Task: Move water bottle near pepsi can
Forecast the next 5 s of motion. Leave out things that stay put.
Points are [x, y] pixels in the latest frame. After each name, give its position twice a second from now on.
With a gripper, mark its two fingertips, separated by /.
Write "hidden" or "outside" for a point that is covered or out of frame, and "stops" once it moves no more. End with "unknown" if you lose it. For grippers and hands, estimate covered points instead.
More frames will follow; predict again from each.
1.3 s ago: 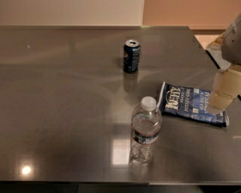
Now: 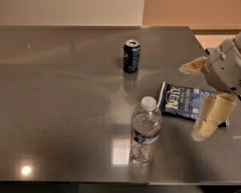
clear plastic water bottle: [145, 130] [145, 130] [145, 130] [145, 130] [145, 130] [144, 119] [145, 94] [148, 81] [150, 63] [151, 52] [154, 49]
robot gripper with beige fingers: [180, 69]/[196, 138] [161, 78]/[178, 150] [145, 84]/[163, 159] [137, 92]/[154, 159] [133, 107]/[139, 141] [132, 98]/[135, 127] [139, 74]/[134, 99] [143, 62]/[137, 84] [146, 44]/[140, 63] [147, 34]/[141, 51] [150, 31]/[144, 47]

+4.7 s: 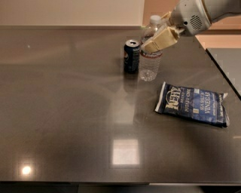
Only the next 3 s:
robot gripper with beige fingers: [148, 31]/[142, 47] [150, 32]/[144, 48] [151, 34]/[145, 49] [150, 35]/[145, 50] [149, 36]/[144, 50] [149, 38]/[143, 51] [149, 38]/[143, 52]

